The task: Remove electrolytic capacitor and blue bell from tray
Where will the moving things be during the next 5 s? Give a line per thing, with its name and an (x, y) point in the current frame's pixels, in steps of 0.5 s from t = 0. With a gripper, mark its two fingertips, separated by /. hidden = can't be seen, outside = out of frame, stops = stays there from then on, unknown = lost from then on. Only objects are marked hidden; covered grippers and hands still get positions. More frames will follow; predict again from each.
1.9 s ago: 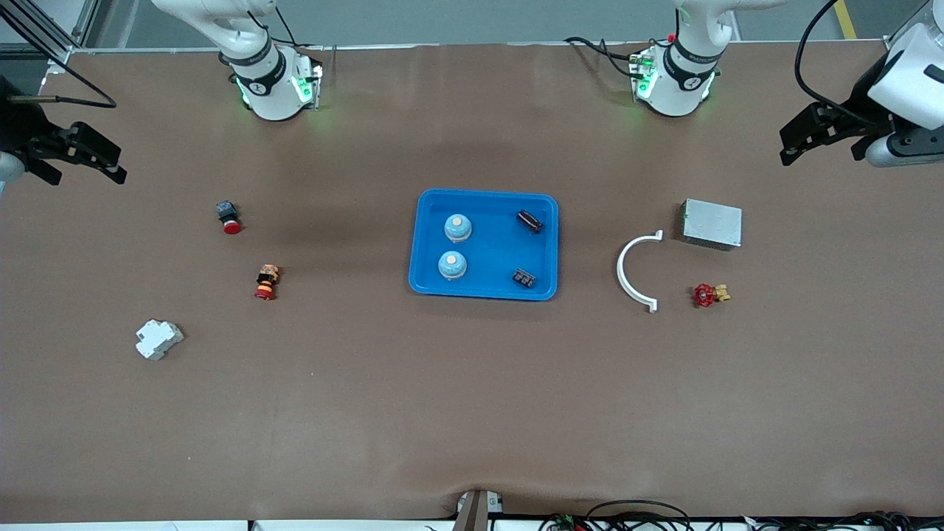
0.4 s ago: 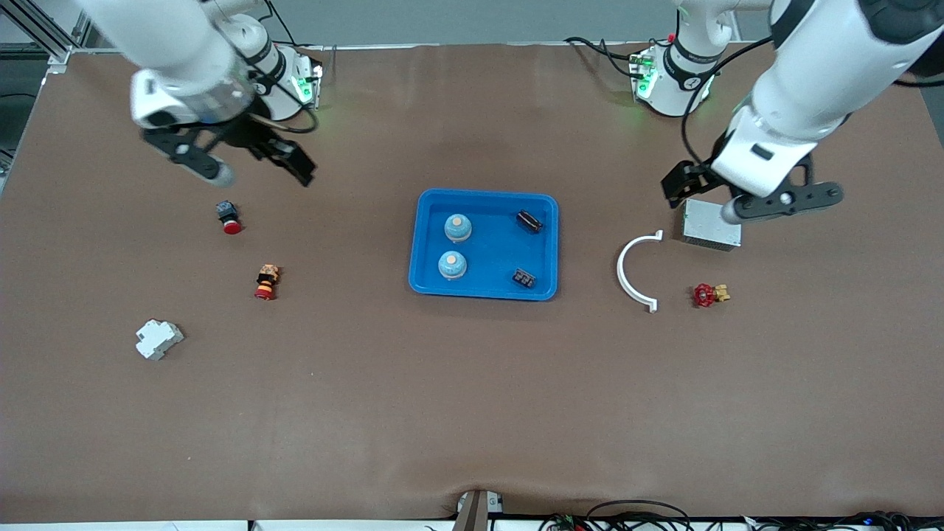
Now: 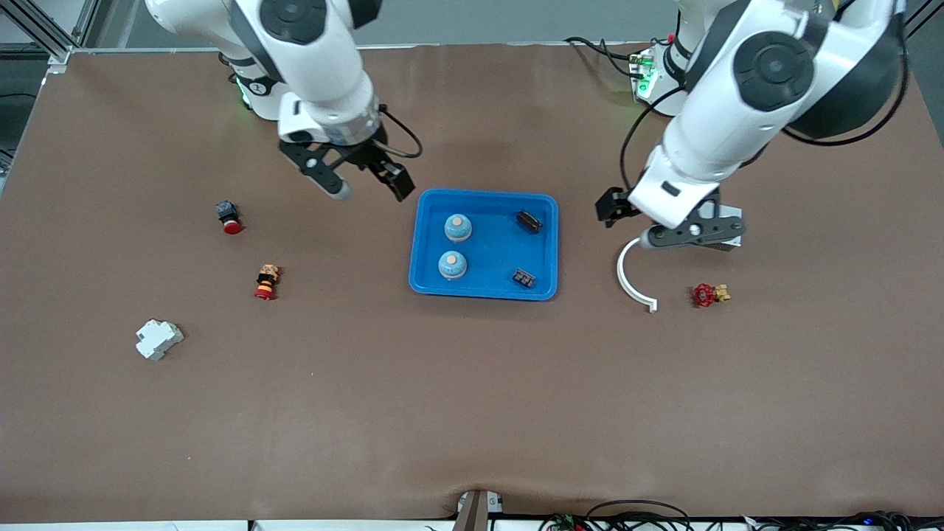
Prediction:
blue bell: (451, 265) (451, 265) (451, 265) (451, 265) (451, 265) (451, 266) (451, 266) (440, 266) (394, 263) (343, 265) (276, 278)
robot's left gripper: (609, 223)/(662, 216) (542, 230)/(588, 217) (524, 240)/(564, 228) (520, 246)/(555, 232) (520, 250)/(545, 235) (517, 236)/(538, 218) (526, 227)/(539, 215) (566, 237)/(578, 227) (663, 266)/(675, 256) (665, 272)/(676, 263) (670, 288)/(694, 269)
robot's right gripper: (366, 167)/(401, 196) (418, 186)/(449, 215) (434, 216)/(461, 244) (435, 239)/(461, 265) (435, 252)/(459, 278) (437, 253)/(461, 278) (440, 254)/(462, 277) (447, 259)/(463, 276) (417, 243)/(439, 260) (321, 260)/(350, 271) (219, 286)/(251, 290)

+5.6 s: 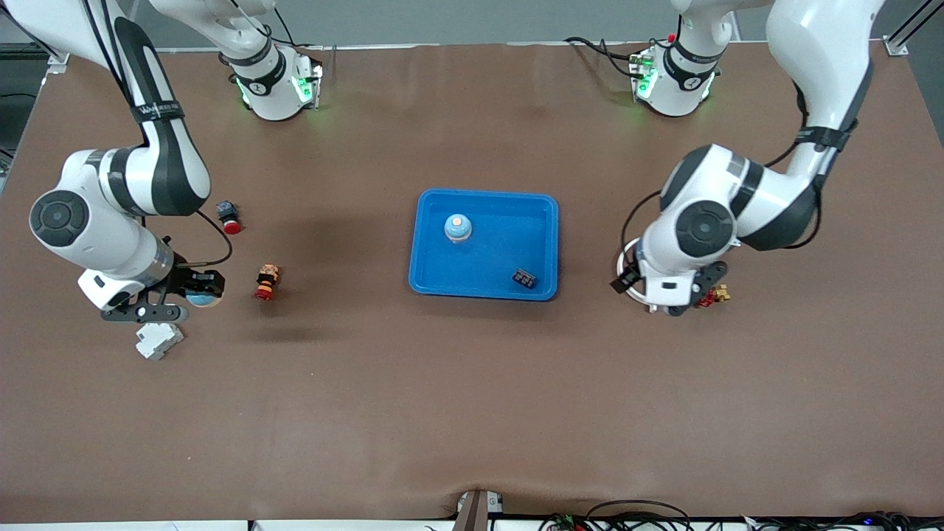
blue bell: (202, 292) (204, 280) (211, 272) (223, 268) (230, 269) stops
short black and grey capacitor: (524, 277) (524, 277) hidden hidden hidden hidden hidden hidden hidden hidden (757, 291)
robot's left gripper: (621, 280)/(652, 250) (533, 281)/(562, 253) (513, 281)/(535, 255) (513, 285)/(531, 264) (516, 279)/(524, 269) (530, 273)/(539, 262) (592, 289)/(602, 277) (663, 294)/(672, 281) (727, 288)/(737, 276) (739, 285)/(751, 276) (751, 285)/(763, 278)
robot's right gripper: (187, 293)/(217, 293) (185, 280)/(212, 280) (199, 272)/(225, 273) (208, 268)/(233, 271) (217, 269)/(241, 271) (215, 269)/(244, 272) (217, 273)/(253, 274) (226, 276)/(266, 277) (310, 256)/(347, 271) (378, 232)/(412, 251) (428, 220)/(458, 239)

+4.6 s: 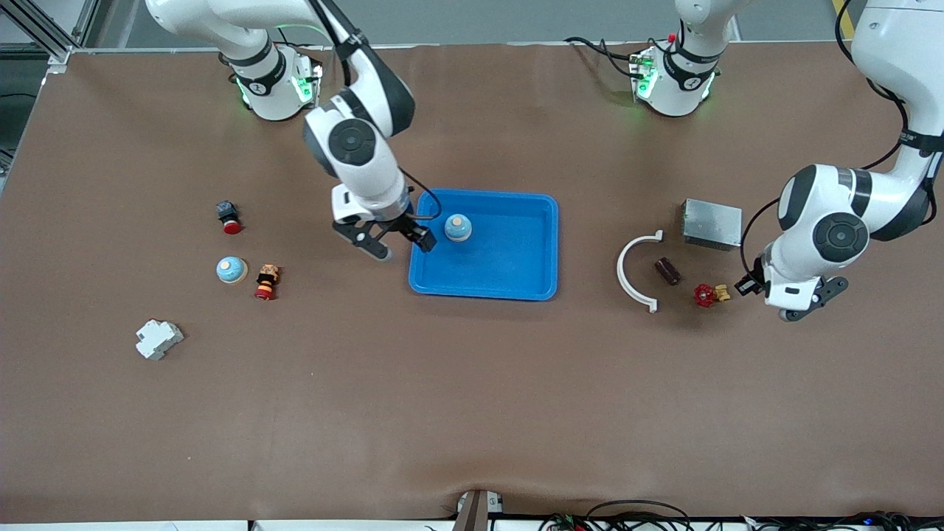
blue bell: (457, 227) (457, 227) (457, 227) (457, 227) (450, 228) (431, 229) (335, 250) (242, 275) (205, 293) (210, 300) (216, 307)
robot's left gripper: (745, 284)/(757, 276) (751, 288)/(763, 281) (753, 297)/(768, 289) (743, 302)/(778, 286) (748, 304)/(785, 290) (751, 307)/(795, 293) (776, 302)/(829, 289) (824, 281)/(886, 273) (834, 248)/(902, 238) (809, 221)/(877, 211) (820, 187)/(882, 177)
robot's right gripper: (394, 227)/(426, 247) (434, 220)/(463, 239) (443, 218)/(472, 236) (448, 217)/(473, 233) (451, 220)/(470, 233) (423, 214)/(446, 228) (315, 244)/(343, 251) (230, 269)/(260, 271) (183, 289)/(212, 288) (199, 295)/(224, 295) (205, 302)/(229, 303)

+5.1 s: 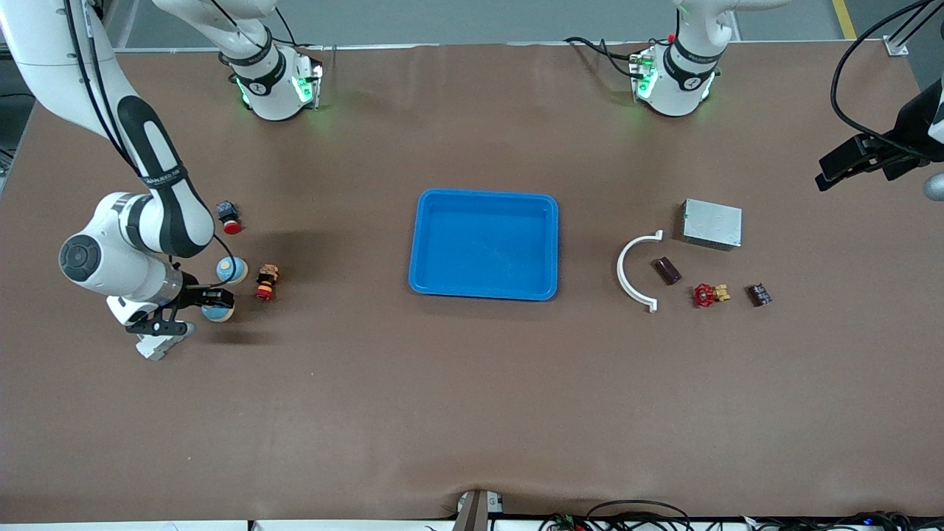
robot's left gripper: (820, 186)/(882, 176) (830, 176)/(892, 165) (832, 169)/(894, 160) (828, 166)/(890, 157) (801, 164)/(864, 158) (791, 165)/(853, 160) (792, 164)/(855, 159) (792, 163)/(855, 158) (792, 162)/(854, 157) (791, 161)/(853, 156) (788, 152)/(851, 147)
robot's right gripper: (205, 303)/(229, 304) (206, 311)/(230, 312) (206, 316)/(230, 317) (203, 317)/(227, 318) (200, 318)/(225, 318) (191, 318)/(228, 319) (183, 319)/(221, 320) (157, 311)/(198, 310) (163, 303)/(207, 305) (156, 289)/(204, 290) (97, 258)/(154, 259)

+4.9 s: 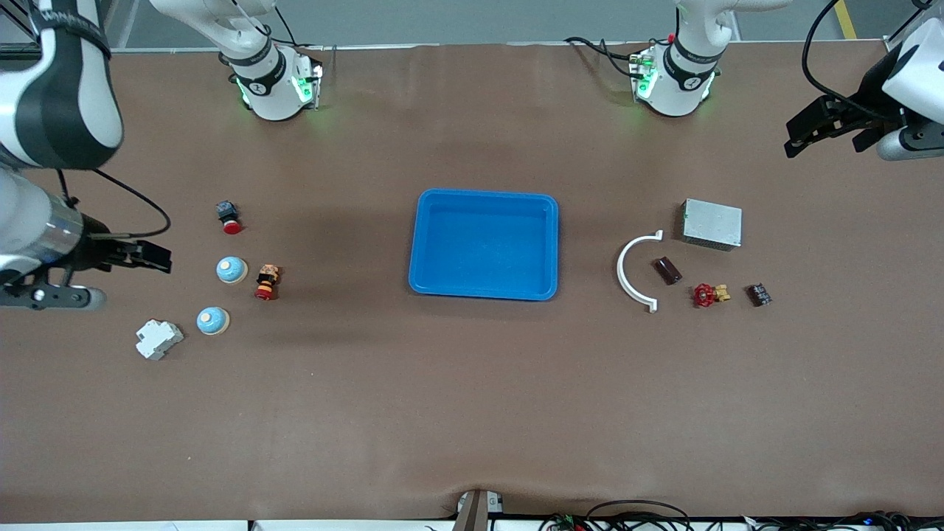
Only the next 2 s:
robot's right gripper: (114, 267)/(168, 268) (65, 236)/(127, 237) (61, 207)/(123, 207) (59, 194)/(117, 196) (52, 184)/(110, 187)

